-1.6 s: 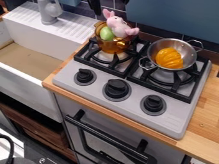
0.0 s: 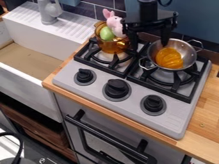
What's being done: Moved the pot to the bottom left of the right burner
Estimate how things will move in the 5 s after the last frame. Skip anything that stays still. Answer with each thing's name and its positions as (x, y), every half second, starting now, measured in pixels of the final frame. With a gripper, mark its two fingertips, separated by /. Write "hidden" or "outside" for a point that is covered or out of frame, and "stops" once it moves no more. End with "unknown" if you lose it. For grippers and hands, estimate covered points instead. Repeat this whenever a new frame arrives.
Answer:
small steel pot: (172, 55) (172, 55) (173, 55) (178, 52) (177, 53) (170, 58) (160, 62) (151, 68) (143, 74) (141, 75) (140, 76)
orange toy croissant: (169, 59) (172, 58) (176, 57) (179, 54) (178, 54) (170, 60) (160, 64) (152, 71) (144, 78) (143, 79) (141, 79)
black robot gripper: (135, 50)/(164, 46) (137, 54)/(165, 50) (141, 56)/(164, 52) (149, 56)/(161, 54) (151, 57)/(156, 56) (144, 61)/(149, 59) (133, 64)/(138, 62) (123, 71)/(128, 69) (115, 76)/(120, 75) (112, 74)/(123, 72) (108, 62)/(133, 57)

